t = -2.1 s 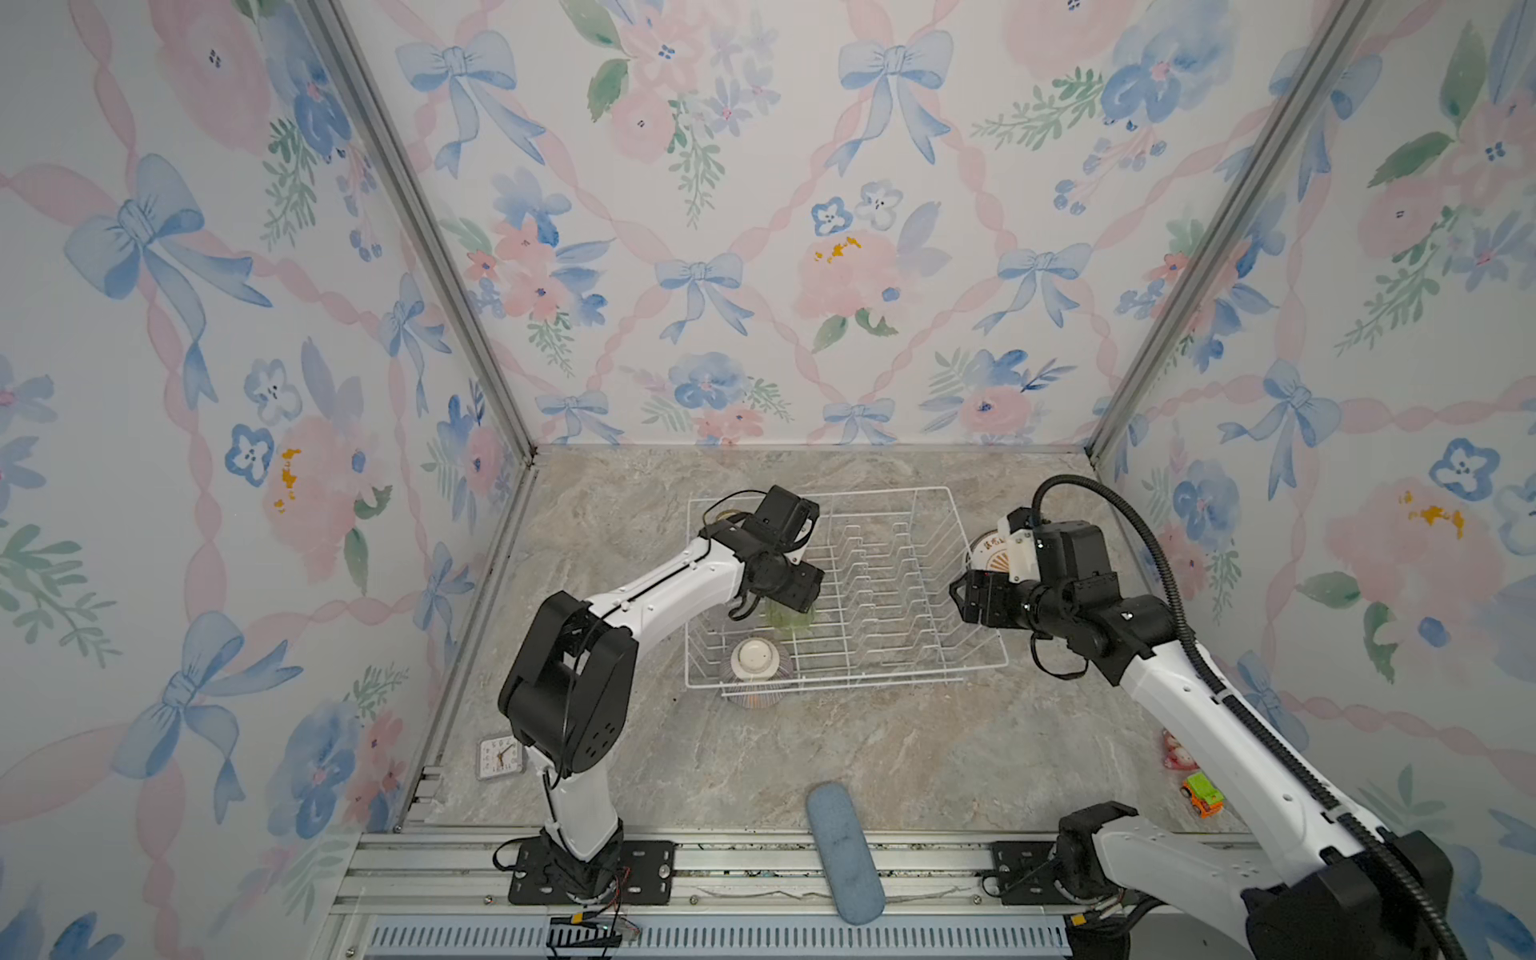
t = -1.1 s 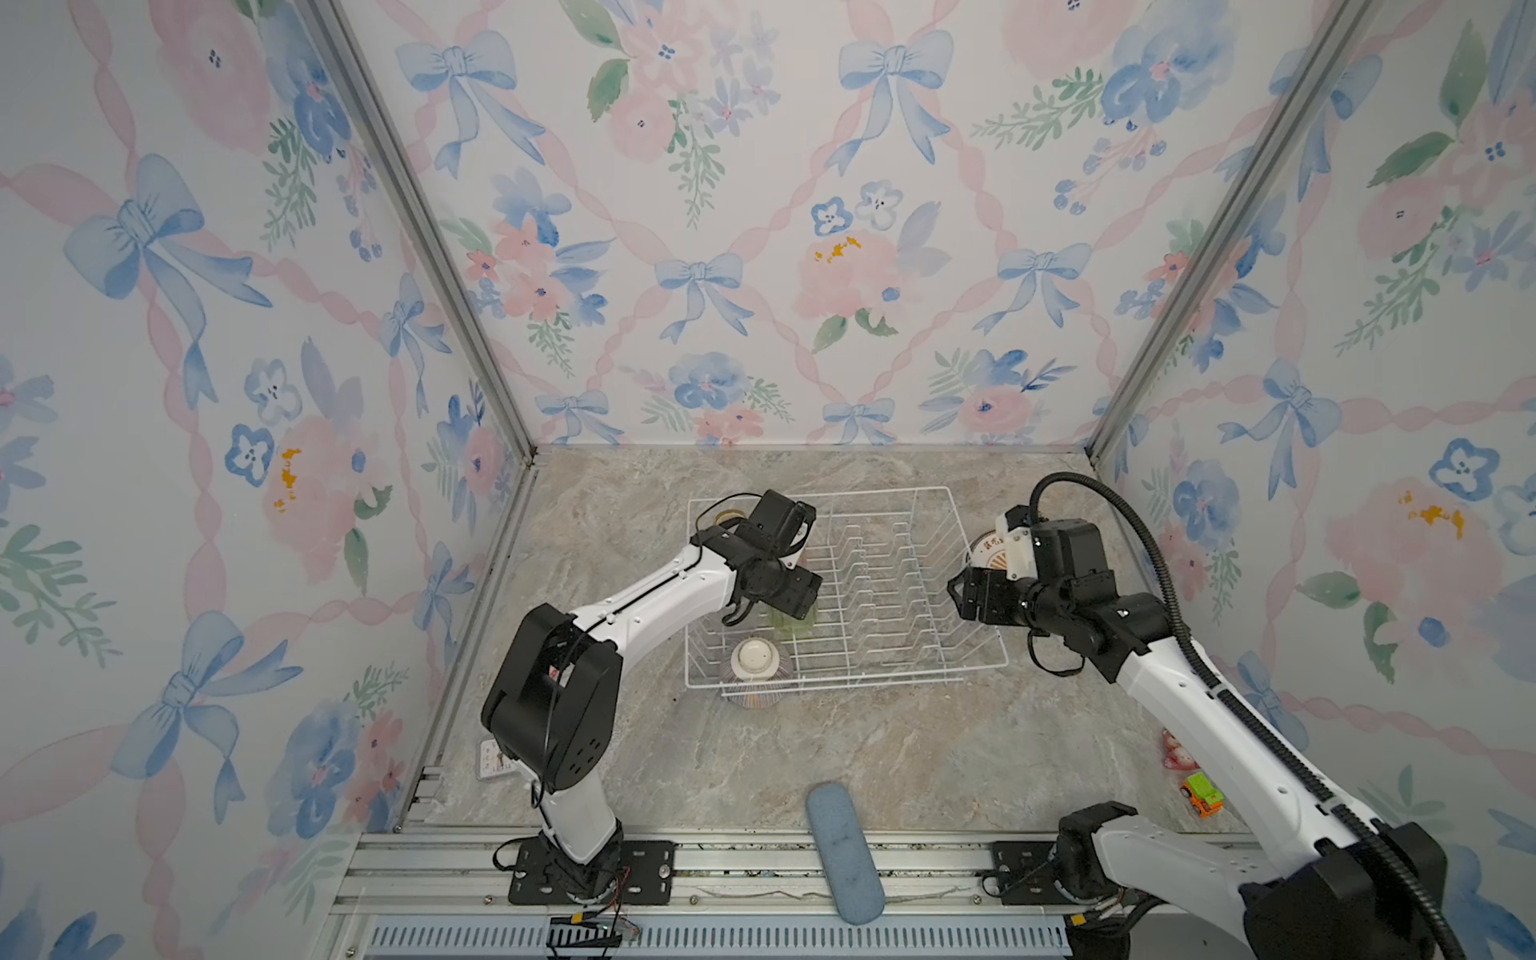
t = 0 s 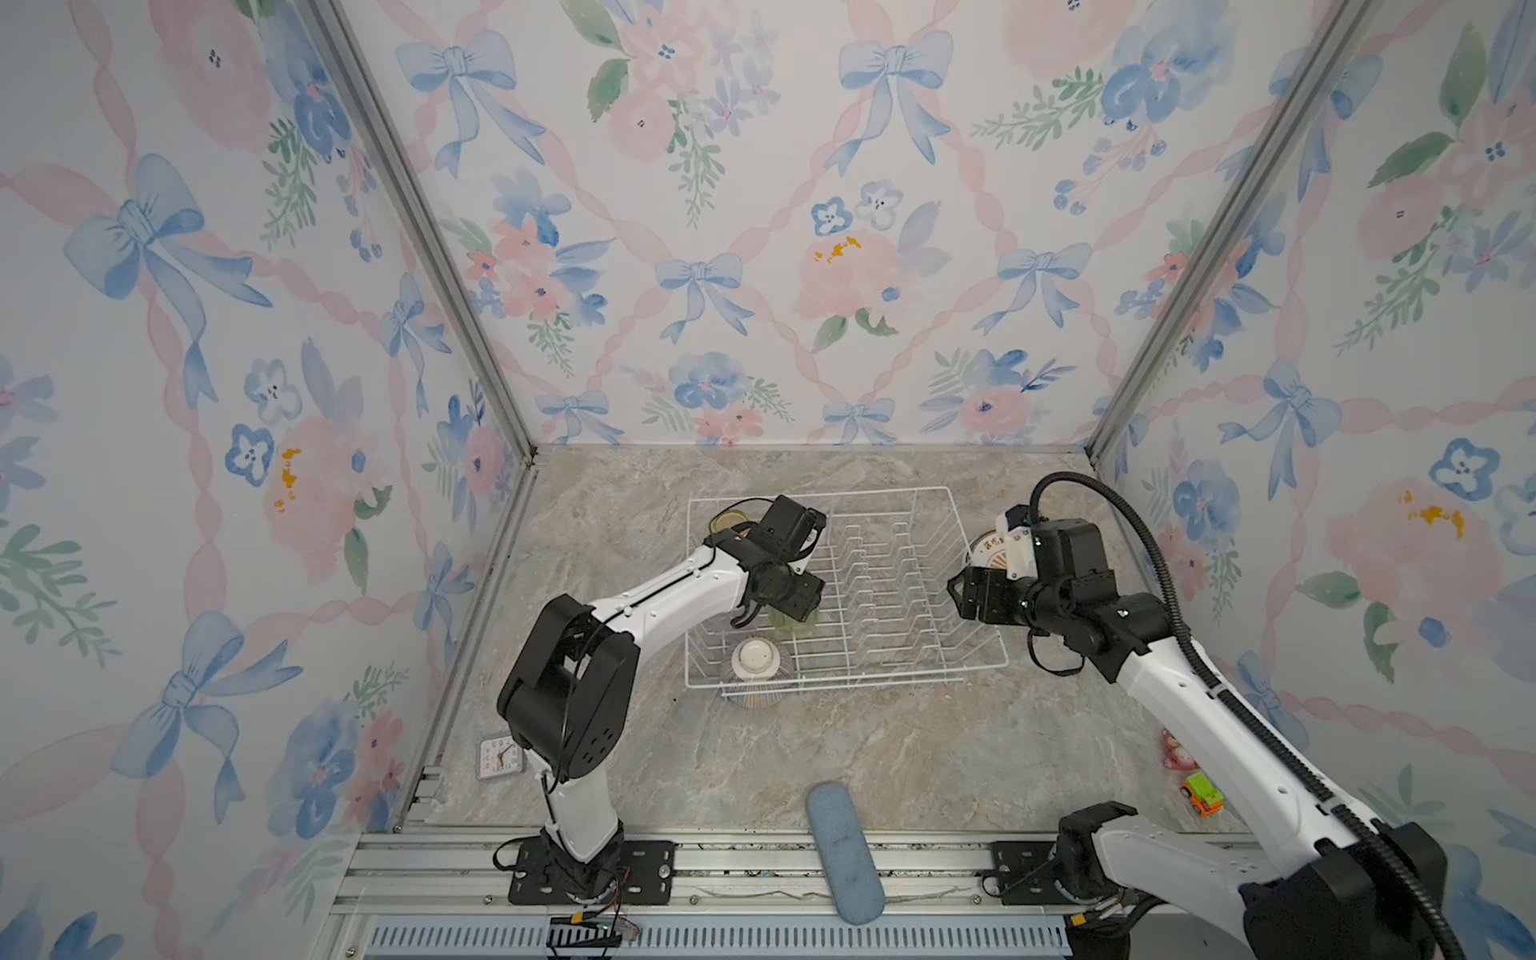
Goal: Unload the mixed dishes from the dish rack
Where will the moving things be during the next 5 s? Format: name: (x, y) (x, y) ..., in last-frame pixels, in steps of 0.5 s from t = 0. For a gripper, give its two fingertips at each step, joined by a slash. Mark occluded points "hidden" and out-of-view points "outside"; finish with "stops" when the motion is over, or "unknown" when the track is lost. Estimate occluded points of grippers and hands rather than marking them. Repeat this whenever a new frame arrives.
green translucent cup: (790, 617) (794, 617) (805, 614) (828, 601) (857, 583) (864, 582) (867, 575) (868, 569) (872, 571) (923, 603) (977, 655)
robot's left gripper: (779, 584)/(813, 602) (780, 587)/(811, 603) (785, 587)/(816, 603) (803, 570)/(834, 586) (831, 560)/(857, 575) (839, 560)/(862, 573) (844, 558)/(863, 569) (846, 556)/(862, 567) (833, 554)/(857, 569) (790, 565)/(822, 575) (746, 566)/(787, 579)
robot's right gripper: (949, 586)/(996, 589) (943, 588)/(990, 591) (917, 592)/(951, 593) (899, 613)/(909, 613) (892, 606)/(894, 607) (882, 599)/(880, 599) (874, 586)/(871, 586) (876, 582)/(874, 581) (874, 579)/(873, 579) (920, 598)/(921, 598) (982, 709)/(985, 708)

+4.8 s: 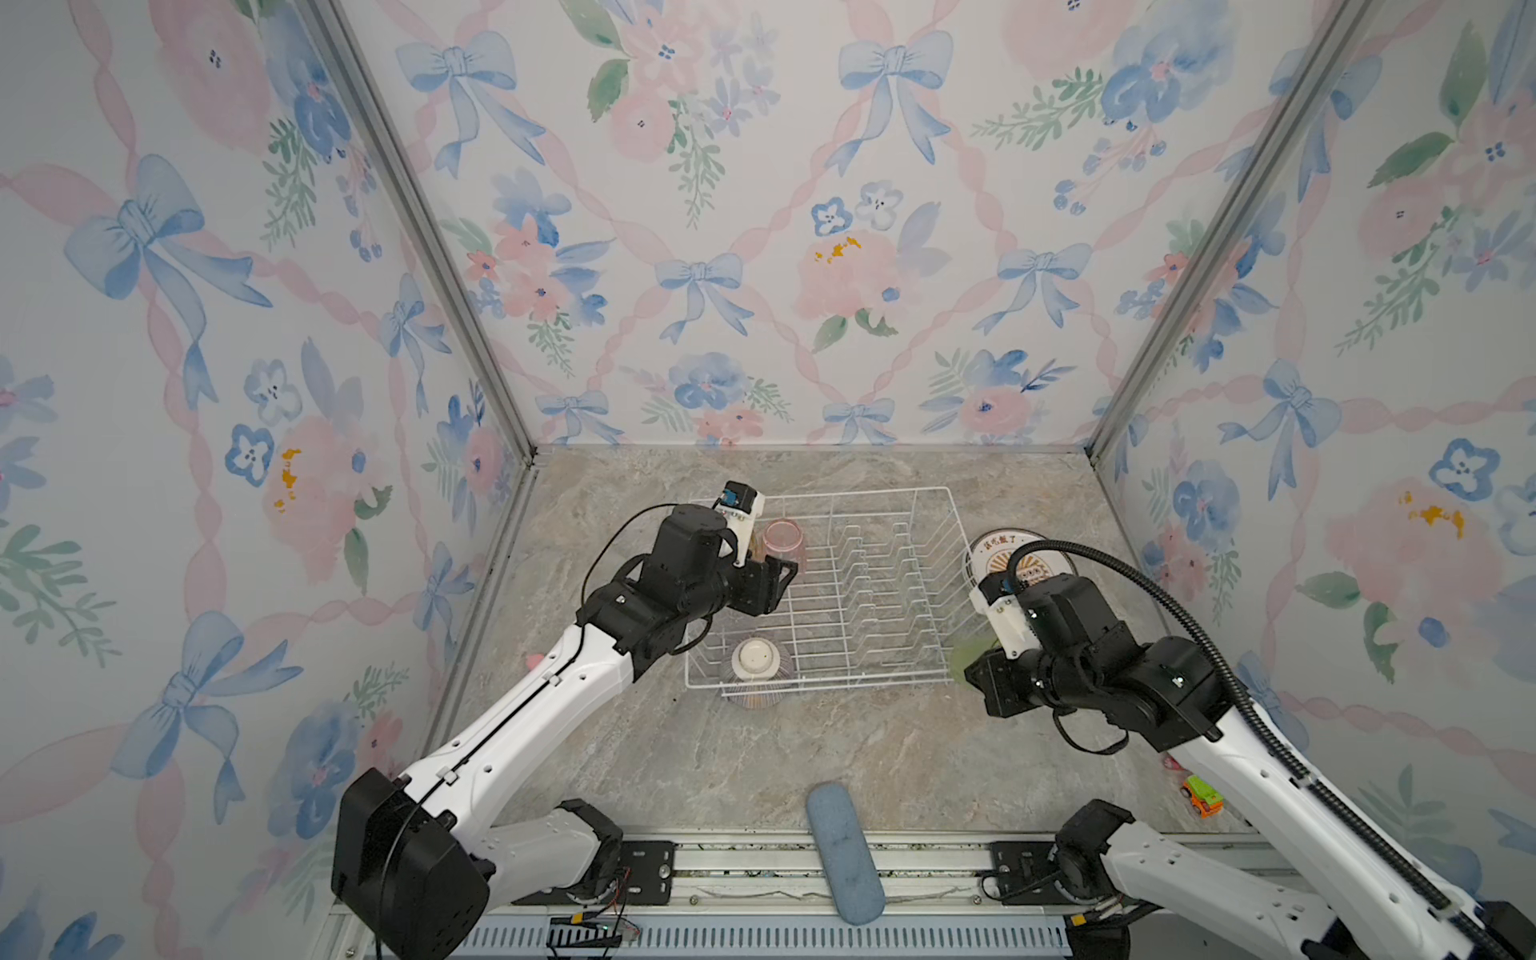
green translucent cup: (977, 655) hidden hidden (972, 715) stops
robot's left gripper: (754, 557)/(793, 569) (736, 570)/(779, 585) (730, 580)/(773, 595) (727, 582)/(770, 598) (722, 586)/(770, 604) (699, 584)/(754, 601) (704, 582)/(754, 596) (714, 587)/(760, 600) (723, 588)/(757, 599) (731, 587)/(764, 597) (755, 567)/(786, 577)
robot's right gripper: (967, 674)/(970, 674) (975, 737)/(977, 736) (950, 733)/(953, 732) (943, 730)/(948, 729) (933, 731)/(970, 718) (930, 700)/(973, 683) (930, 699)/(975, 682) (934, 696)/(979, 680) (934, 696)/(980, 680) (917, 680)/(960, 666) (880, 653)/(908, 645)

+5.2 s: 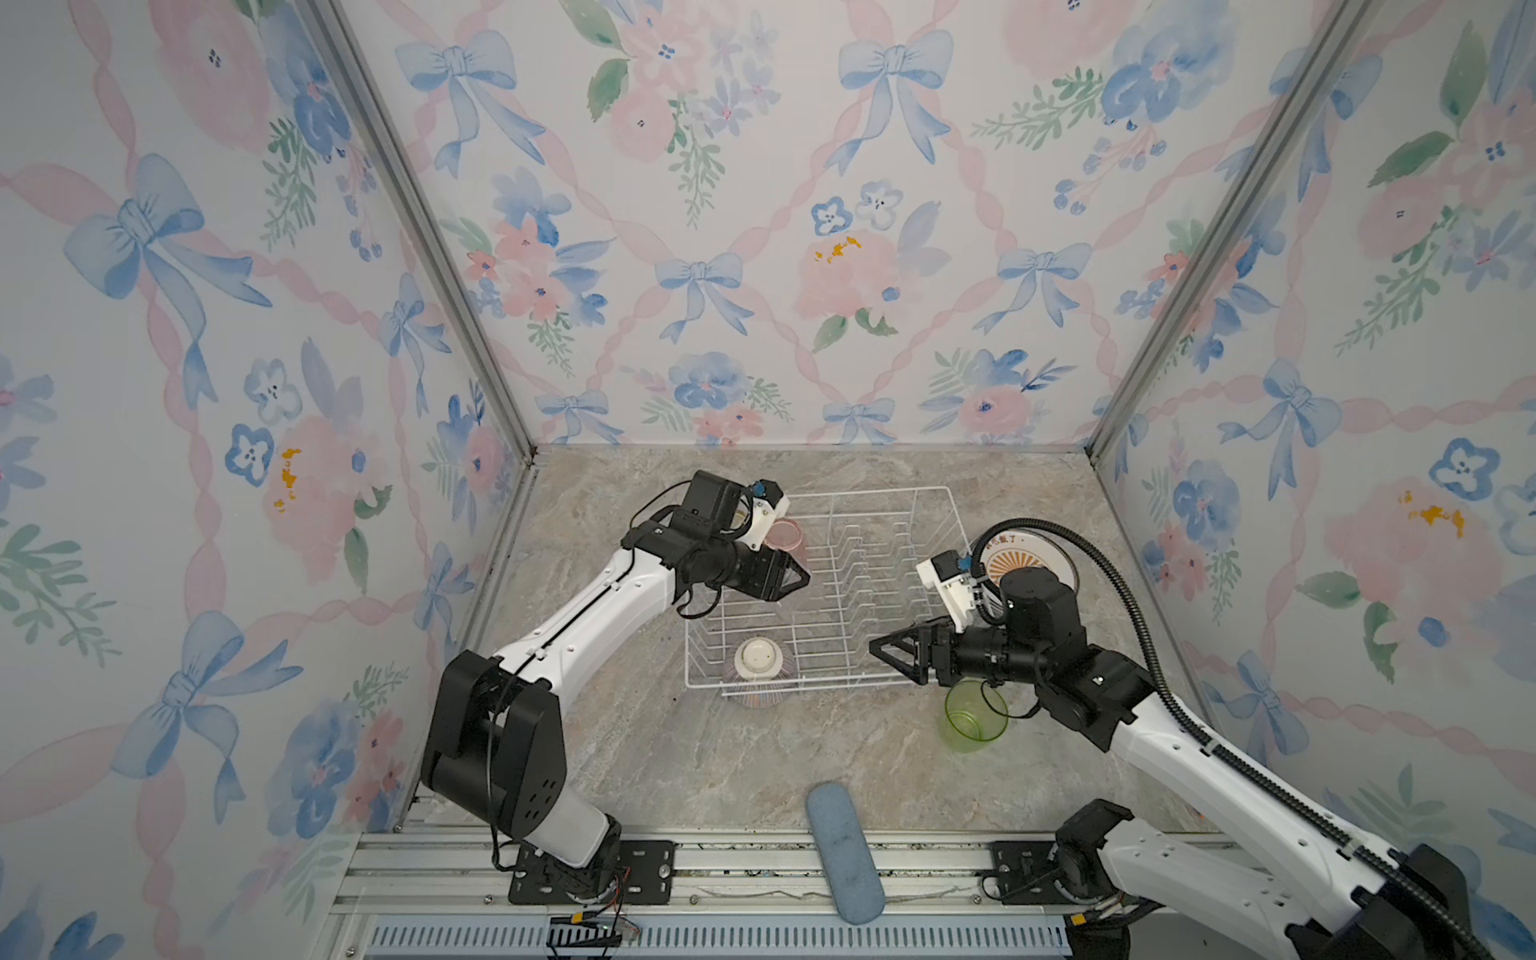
clear glass: (790, 588) (830, 578) (847, 583) (854, 571) (854, 571) (855, 573) (862, 586) hidden hidden hidden hidden
robot's left gripper: (772, 570)/(801, 580) (808, 558)/(829, 568) (824, 563)/(838, 573) (834, 562)/(844, 571) (838, 560)/(847, 571) (838, 564)/(846, 575) (818, 559)/(837, 572) (776, 566)/(809, 576) (761, 570)/(796, 580) stops
robot's right gripper: (871, 646)/(891, 638) (865, 631)/(874, 625) (866, 613)/(871, 605) (856, 598)/(858, 592) (848, 593)/(848, 590) (847, 595)/(846, 593) (858, 600)/(859, 599) (890, 689)/(892, 687) (886, 738)/(889, 735) stops

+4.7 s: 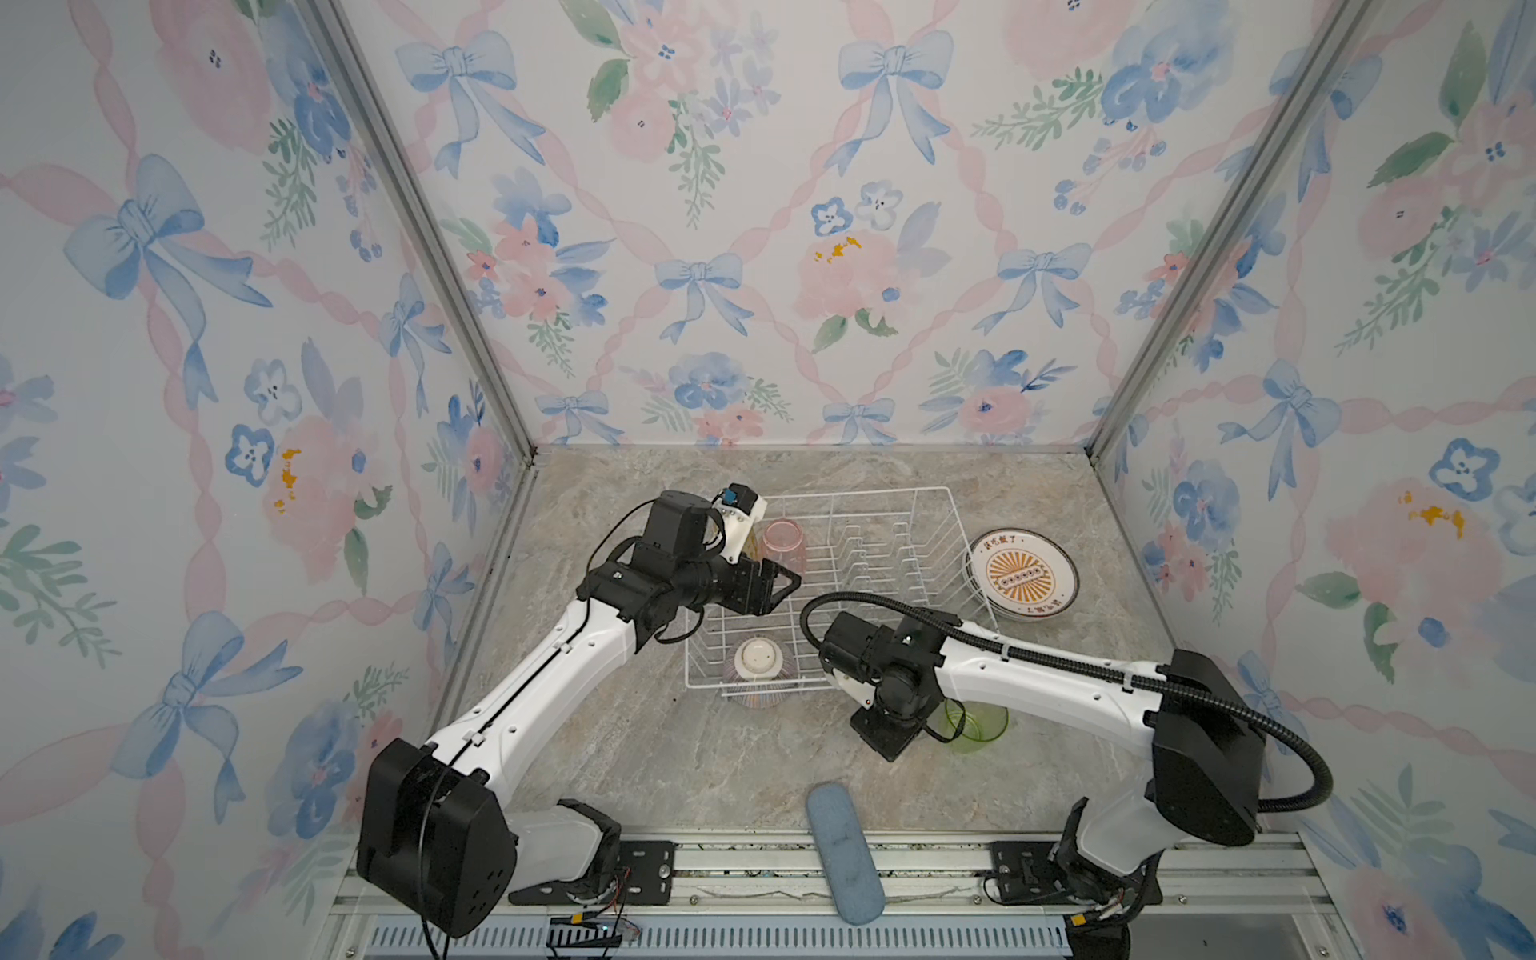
robot's left gripper: (759, 570)/(796, 581) (759, 570)/(796, 582) (759, 570)/(796, 582) (760, 569)/(796, 581) (759, 569)/(796, 581) (759, 569)/(796, 581) (759, 569)/(795, 581) (758, 571)/(795, 582) (758, 572)/(794, 584) (732, 567)/(770, 575) (686, 580)/(726, 583)
robot's right gripper: (884, 742)/(887, 739) (884, 741)/(887, 738) (885, 744)/(887, 741) (887, 762)/(889, 758) (889, 758)/(891, 755) (889, 760)/(892, 756) (889, 765)/(899, 750) (899, 754)/(910, 740) (897, 744)/(915, 724) (889, 717)/(914, 692) (964, 614)/(1003, 609)

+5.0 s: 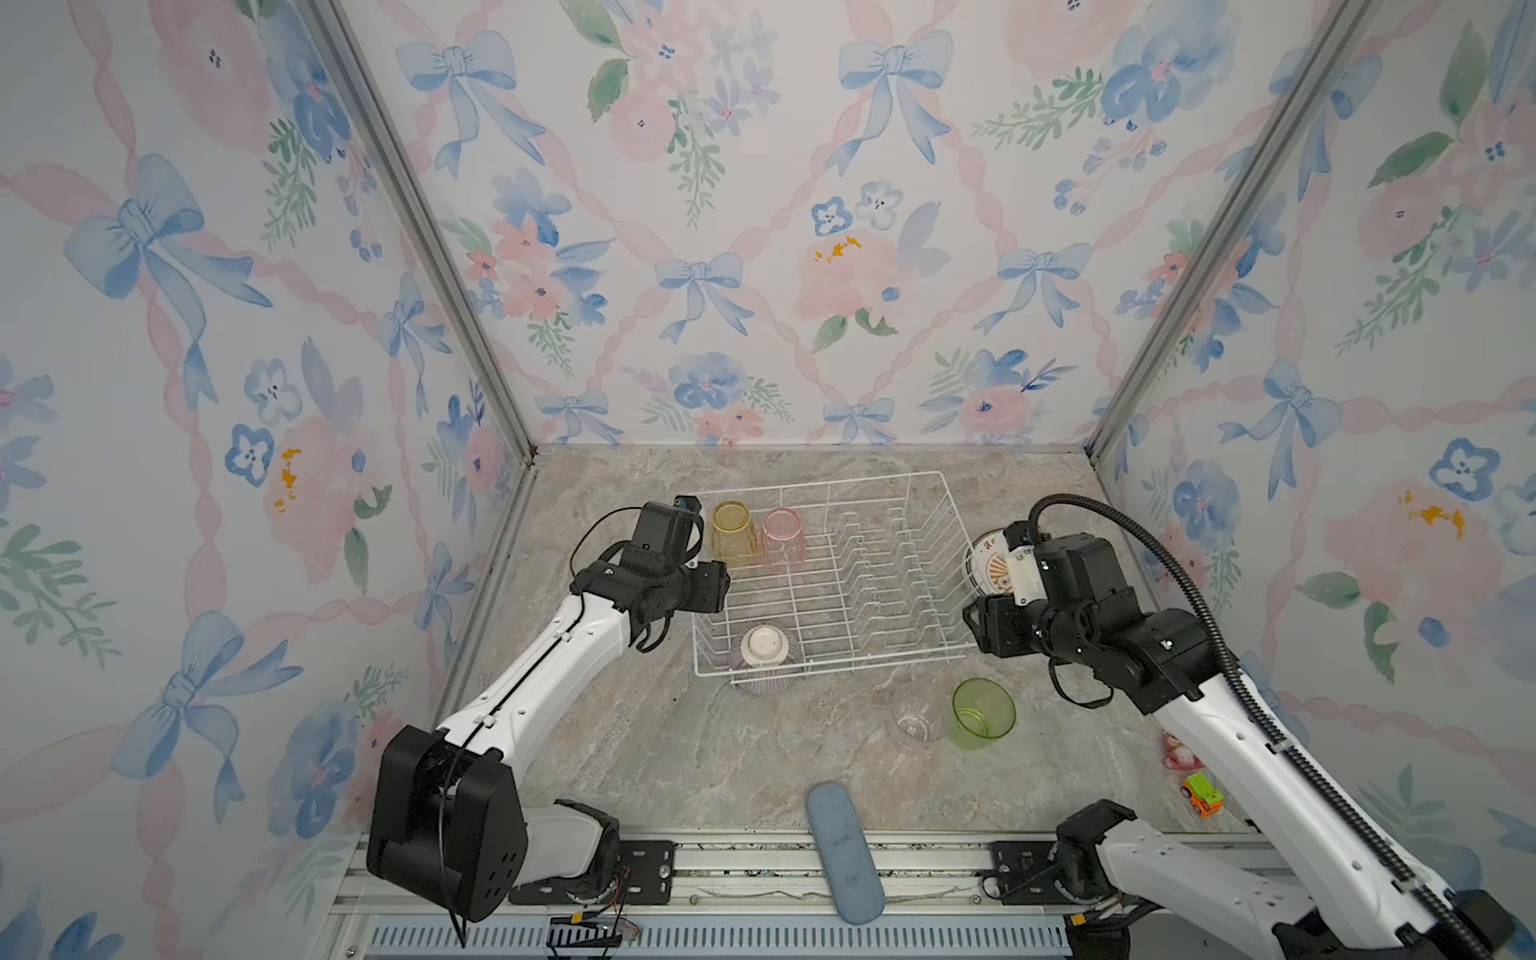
pink translucent cup: (782, 535) (782, 535) (782, 535) (782, 535) (784, 538) (793, 543) (827, 539) (853, 537) (873, 540) (876, 541) (879, 553)
robot's left gripper: (686, 580)/(726, 583) (734, 531)/(776, 542) (758, 509)/(798, 521) (767, 520)/(804, 531) (767, 526)/(803, 537) (777, 533)/(809, 543) (815, 514)/(843, 524) (846, 522)/(862, 532) (871, 524)/(881, 535) (876, 524)/(884, 535) (852, 522)/(864, 535)
robot's right gripper: (964, 614)/(1003, 609) (953, 607)/(992, 602) (958, 600)/(996, 596) (962, 594)/(1000, 592) (957, 596)/(994, 595) (946, 599)/(981, 598) (902, 603)/(917, 601) (904, 584)/(905, 579) (891, 580)/(889, 573) (888, 552)/(887, 552) (885, 556)/(885, 556)

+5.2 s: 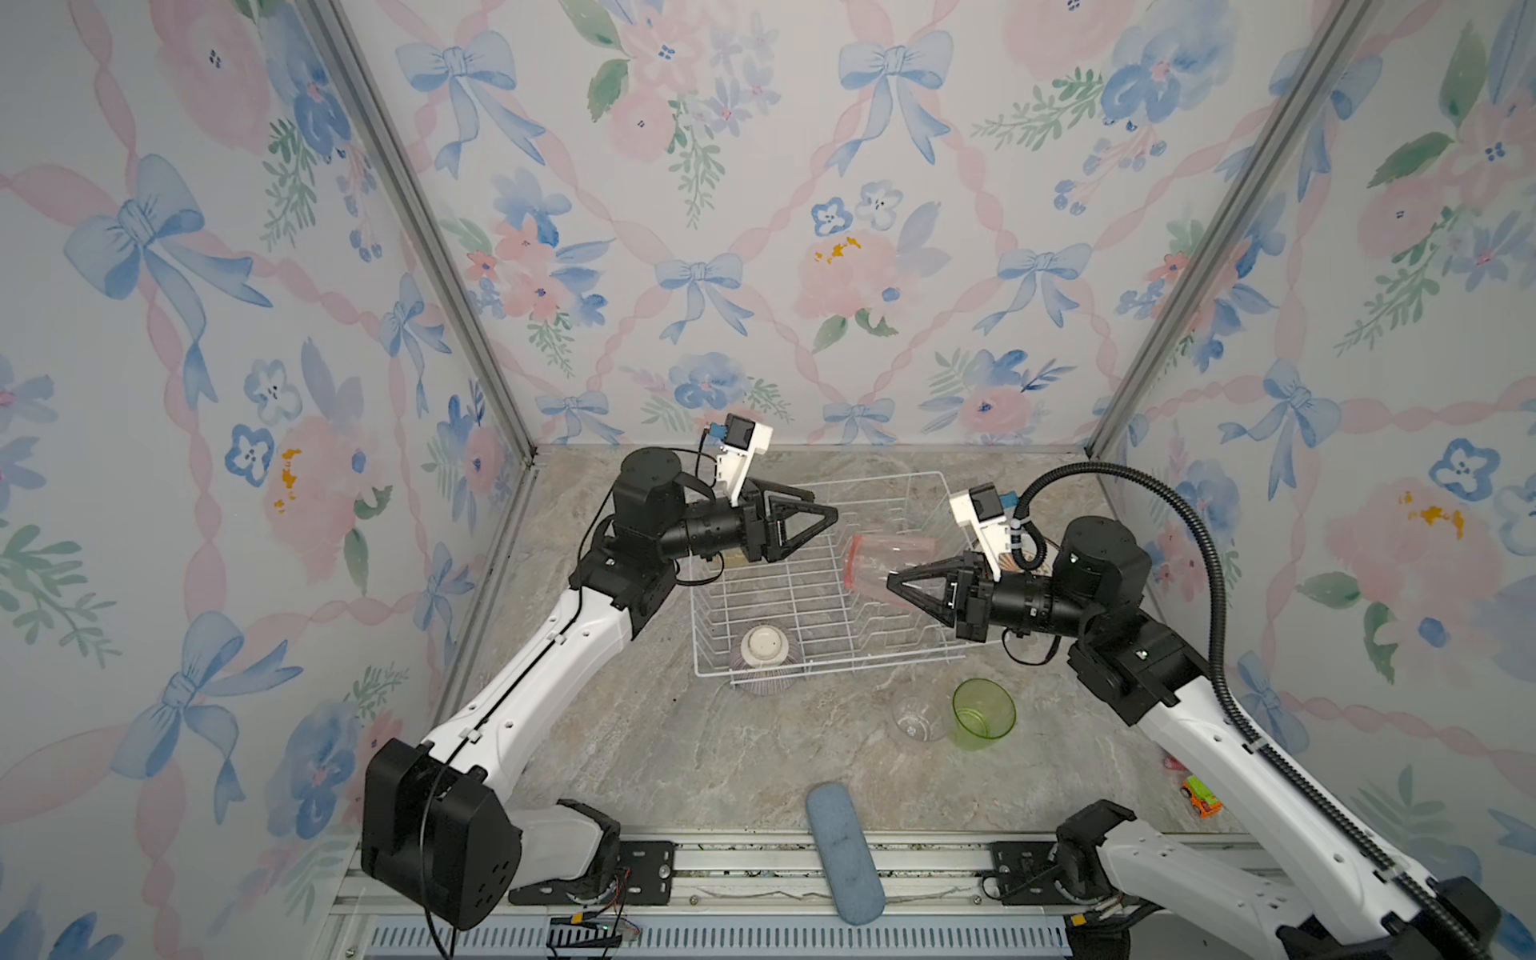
pink translucent cup: (883, 566) (870, 673) (862, 710) stops
robot's left gripper: (814, 501)/(833, 515) (742, 532)/(783, 539) (733, 544)/(775, 551) (732, 545)/(774, 553) (732, 547)/(775, 556) (731, 549)/(774, 557) (729, 558)/(772, 566) (721, 554)/(765, 562) (718, 529)/(766, 534) stops
robot's right gripper: (888, 582)/(888, 581) (853, 704)/(854, 702) (844, 735)/(846, 732) (845, 748)/(846, 746) (844, 751)/(845, 749) (840, 756)/(849, 738) (842, 725)/(860, 691) (892, 649)/(924, 624) (892, 632)/(924, 610) stops

